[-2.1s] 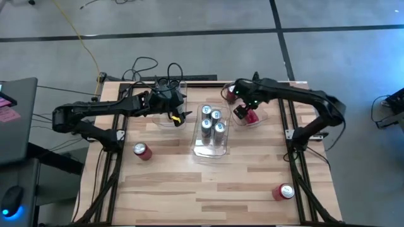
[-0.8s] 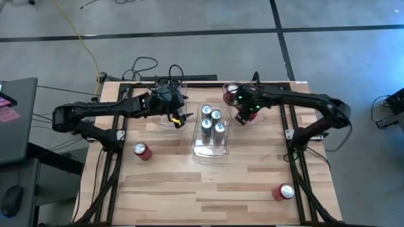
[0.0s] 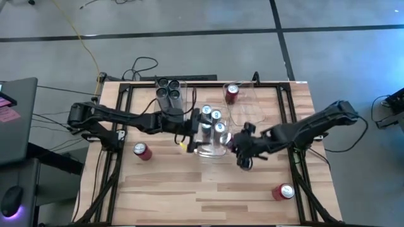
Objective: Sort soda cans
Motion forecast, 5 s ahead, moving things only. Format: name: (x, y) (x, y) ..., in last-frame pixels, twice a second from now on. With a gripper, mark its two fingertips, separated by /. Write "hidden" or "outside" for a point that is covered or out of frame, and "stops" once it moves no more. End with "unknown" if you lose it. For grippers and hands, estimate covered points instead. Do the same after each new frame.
red soda can: (231, 141) (223, 152) (220, 157) (223, 156) (226, 155) (228, 156) (230, 156) stops
robot's left gripper: (214, 125)/(212, 142) (218, 145)/(213, 163) (221, 146)/(217, 163) (221, 148)/(217, 162) (223, 146)/(220, 160) (226, 141)/(222, 157) (225, 144)/(219, 160) stops
robot's right gripper: (231, 151)/(234, 139) (221, 164)/(223, 151) (219, 167)/(221, 154) (219, 169)/(221, 153) (236, 161)/(243, 146) (239, 169)/(246, 155) (234, 175)/(242, 159) (231, 171)/(237, 151) (231, 170)/(236, 153) (229, 170)/(235, 151) (228, 168)/(233, 151)

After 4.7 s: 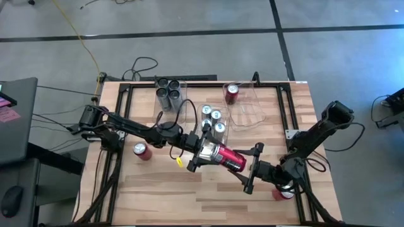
red soda can: (230, 159) (230, 158) (229, 157) (229, 156) (237, 144) (252, 114) (252, 96) (249, 92) (247, 93) (244, 95) (244, 96)
robot's left gripper: (225, 146)/(219, 162) (225, 144)/(219, 161) (223, 142)/(217, 159) (223, 142)/(217, 159) (223, 141)/(218, 159) (214, 137)/(213, 154) (207, 130)/(207, 146) (201, 130)/(202, 145) (201, 128)/(202, 144) (201, 128)/(202, 144) (197, 125)/(200, 140)
robot's right gripper: (228, 170)/(234, 150) (228, 171)/(233, 151) (231, 172)/(237, 149) (232, 167)/(236, 151) (242, 155)/(248, 140) (256, 126)/(261, 112) (255, 97)/(263, 89) (244, 97)/(250, 90) (241, 99)/(249, 90) (243, 93)/(254, 85) (266, 113)/(277, 104)

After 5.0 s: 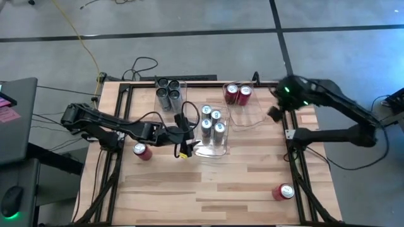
red soda can: (283, 192) (283, 192) (283, 192) (283, 192) (283, 192) (283, 192) (283, 192) (283, 192) (283, 194) (276, 190) (257, 165)
robot's left gripper: (197, 125)/(200, 140) (200, 132)/(202, 148) (200, 131)/(202, 147) (202, 131)/(203, 147) (202, 131)/(204, 147) (201, 131)/(203, 147) (202, 131)/(203, 147) (201, 131)/(203, 147) (201, 131)/(203, 147) (201, 130)/(203, 146) (186, 121)/(189, 137)
robot's right gripper: (266, 113)/(277, 104) (278, 151)/(287, 140) (279, 190)/(287, 177) (283, 199)/(294, 187) (279, 195)/(291, 184) (279, 194)/(291, 184) (279, 196)/(290, 187) (280, 197)/(290, 189) (280, 200)/(292, 189) (281, 200)/(289, 191) (255, 171)/(260, 161)

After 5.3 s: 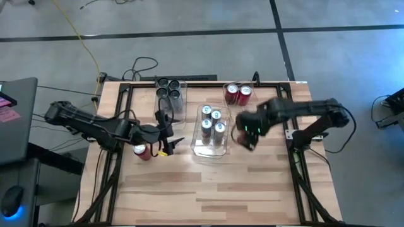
red soda can: (246, 137) (240, 111) (237, 107) stops
red soda can: (143, 151) (143, 151) (143, 151) (143, 151) (143, 151) (143, 151) (143, 151) (149, 153) (159, 157) (169, 161) (185, 159)
robot's left gripper: (181, 121)/(184, 137) (178, 120)/(182, 135) (177, 120)/(181, 135) (177, 120)/(181, 135) (175, 120)/(179, 134) (158, 127)/(161, 142) (142, 138)/(144, 152) (141, 144)/(142, 157) (149, 145)/(151, 156) (168, 153)/(168, 165) (185, 151)/(185, 164)
robot's right gripper: (248, 141)/(255, 131) (243, 106)/(251, 99) (233, 109)/(240, 102) (232, 109)/(240, 101) (233, 105)/(243, 97) (238, 101)/(249, 91) (235, 116)/(244, 103) (229, 118)/(238, 104) (236, 126)/(246, 111) (250, 142)/(261, 127) (252, 154)/(262, 141)

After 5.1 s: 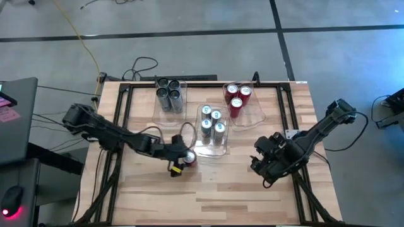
red soda can: (189, 158) (211, 167) (212, 172) stops
robot's left gripper: (189, 152)/(190, 164) (212, 161)/(211, 174) (215, 166)/(212, 181) (213, 167)/(210, 182) (212, 167)/(209, 181) (212, 167)/(209, 181) (212, 167)/(209, 182) (211, 166)/(207, 183) (207, 162)/(204, 180) (203, 156)/(202, 175) (196, 155)/(195, 173)
robot's right gripper: (251, 156)/(261, 142) (243, 170)/(250, 154) (223, 174)/(225, 156) (222, 175)/(223, 157) (222, 175)/(224, 157) (222, 175)/(224, 157) (222, 174)/(224, 157) (221, 174)/(224, 157) (222, 174)/(224, 157) (222, 174)/(225, 157) (218, 181)/(219, 162)

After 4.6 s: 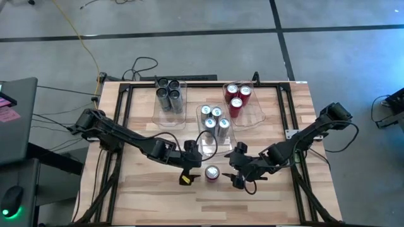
red soda can: (212, 173) (212, 173) (212, 173) (212, 173) (213, 174) (229, 150) (246, 126) (255, 111) (251, 110) stops
robot's left gripper: (203, 157)/(201, 175) (195, 155)/(195, 174) (200, 159)/(200, 177) (200, 159)/(201, 177) (200, 159)/(201, 177) (199, 158)/(200, 176) (199, 157)/(200, 175) (199, 156)/(200, 174) (199, 155)/(200, 173) (197, 155)/(198, 173) (193, 151)/(196, 168)
robot's right gripper: (222, 174)/(224, 157) (218, 180)/(219, 162) (212, 182)/(213, 164) (209, 181)/(210, 164) (210, 181)/(210, 168) (234, 165)/(236, 151) (253, 114)/(263, 105) (250, 111)/(258, 104) (245, 111)/(253, 104) (241, 109)/(251, 101) (242, 108)/(252, 99)

